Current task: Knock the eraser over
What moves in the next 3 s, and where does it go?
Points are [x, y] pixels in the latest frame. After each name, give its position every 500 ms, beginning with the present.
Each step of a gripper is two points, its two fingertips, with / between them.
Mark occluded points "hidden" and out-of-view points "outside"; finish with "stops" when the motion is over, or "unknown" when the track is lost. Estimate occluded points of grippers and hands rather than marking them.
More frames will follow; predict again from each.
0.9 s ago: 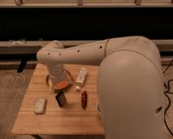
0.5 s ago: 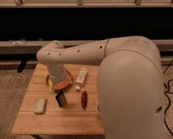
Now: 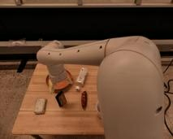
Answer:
robot's right gripper: [52, 93]/[70, 83] [52, 93]/[70, 83] [52, 93]/[70, 83] [52, 94]/[70, 84] [47, 97]/[65, 86] [43, 100]/[60, 89] [42, 103]/[59, 92]

